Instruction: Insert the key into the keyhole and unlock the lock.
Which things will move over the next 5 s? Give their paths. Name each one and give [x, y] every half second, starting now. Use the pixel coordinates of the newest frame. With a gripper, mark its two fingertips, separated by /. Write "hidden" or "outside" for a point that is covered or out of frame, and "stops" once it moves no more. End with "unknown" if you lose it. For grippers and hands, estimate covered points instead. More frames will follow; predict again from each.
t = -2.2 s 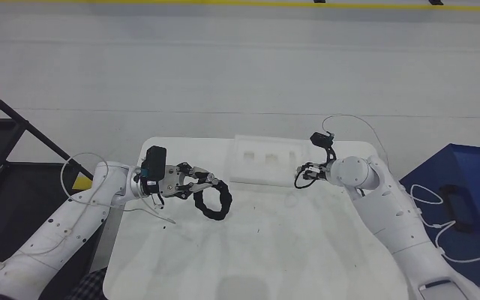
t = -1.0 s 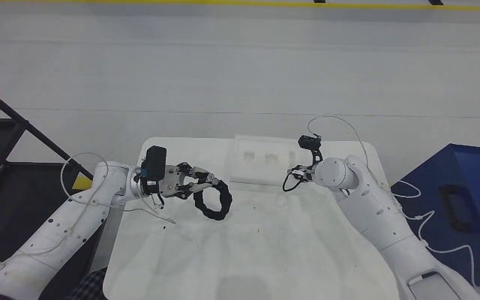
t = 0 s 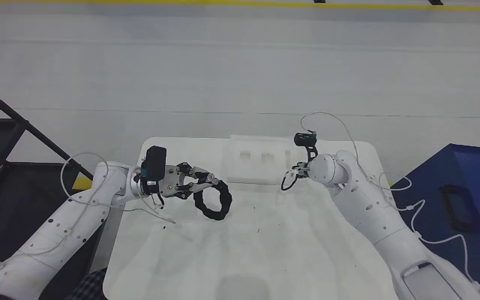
black chain lock: [212, 198] [212, 198] [212, 198] [212, 198] [219, 202] [238, 203] [252, 196] stops
small metal key: [290, 172] [296, 170] [291, 168] [284, 170] [279, 173] [273, 178] stops
robot's left gripper: [214, 179]/[214, 181] [214, 179]/[214, 181] [214, 179]/[214, 181] [214, 179]/[214, 181] [220, 184]/[219, 186] [246, 192]/[246, 194] [260, 182]/[260, 183] [261, 178]/[261, 180] [261, 179]/[262, 181] [262, 181]/[262, 183] [264, 183]/[264, 185]
robot's right gripper: [294, 170]/[295, 170] [297, 168]/[298, 168] [294, 165]/[294, 165] [284, 170]/[284, 170] [283, 171]/[283, 171] [276, 178]/[277, 177] [271, 181]/[271, 180] [268, 180]/[269, 180] stops

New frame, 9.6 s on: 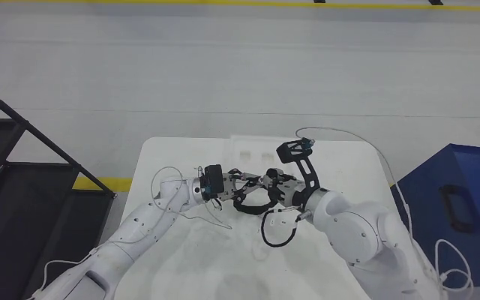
black chain lock: [255, 196] [255, 198] [255, 199] [255, 199] [255, 198] [255, 197] [254, 196] [256, 193] [259, 191] [261, 191] [263, 190]
small metal key: [263, 181] [264, 185] [265, 187] [264, 187] [264, 186] [264, 184] [264, 181] [271, 171] [277, 163] [281, 161] [282, 163]
robot's left gripper: [263, 180]/[263, 182] [262, 183]/[263, 185] [263, 186]/[263, 188] [264, 186]/[264, 188] [264, 186]/[264, 188] [264, 186]/[264, 188] [263, 184]/[263, 186] [261, 179]/[261, 180] [268, 172]/[268, 173] [271, 171]/[271, 172] [273, 170]/[273, 171]
robot's right gripper: [263, 177]/[263, 177] [264, 184]/[265, 184] [265, 185]/[266, 185] [264, 187]/[265, 187] [265, 186]/[265, 185] [262, 185]/[263, 185] [249, 179]/[276, 171] [253, 194]/[280, 154] [267, 201]/[288, 156] [277, 200]/[292, 144] [269, 207]/[283, 150]

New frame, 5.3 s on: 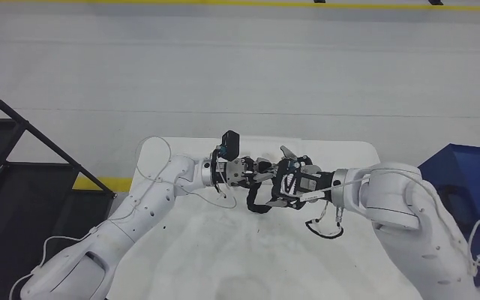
black chain lock: [263, 190] [263, 192] [262, 194] [263, 197] [264, 200] [265, 202] [266, 202] [264, 193] [264, 189] [267, 192] [268, 192]
small metal key: [282, 164] [281, 169] [280, 175] [281, 182] [281, 185] [283, 184] [283, 184] [278, 172] [276, 159] [278, 161] [272, 163]
robot's left gripper: [275, 171]/[275, 172] [276, 175]/[276, 176] [275, 178]/[275, 179] [276, 184]/[276, 185] [277, 189]/[277, 190] [278, 189]/[278, 191] [279, 188]/[279, 190] [272, 175]/[272, 176] [271, 169]/[271, 171] [274, 172]/[274, 174] [268, 168]/[268, 170]
robot's right gripper: [268, 208]/[280, 152] [269, 210]/[278, 155] [279, 207]/[284, 150] [282, 191]/[283, 170] [280, 179]/[280, 178] [279, 182]/[280, 181] [280, 185]/[280, 184] [278, 185]/[300, 152] [273, 203]/[293, 160] [266, 190]/[275, 170] [276, 183]/[277, 182]

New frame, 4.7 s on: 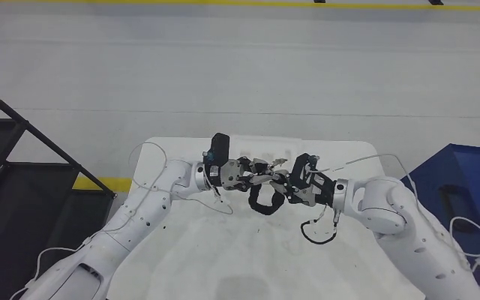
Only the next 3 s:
black chain lock: [267, 190] [269, 193] [271, 210] [272, 222] [270, 227] stops
small metal key: [278, 162] [269, 164] [266, 195] [268, 222] [277, 241] [281, 249] [281, 249]
robot's left gripper: [273, 171]/[273, 173] [262, 172]/[262, 174] [253, 198]/[253, 200] [256, 223]/[256, 225] [262, 196]/[255, 235] [252, 124]/[251, 169] [248, 87]/[251, 133]
robot's right gripper: [269, 182]/[269, 181] [284, 189]/[284, 188] [281, 213]/[291, 185] [286, 209]/[304, 163] [283, 208]/[298, 160] [287, 171]/[299, 124] [288, 143]/[300, 100]

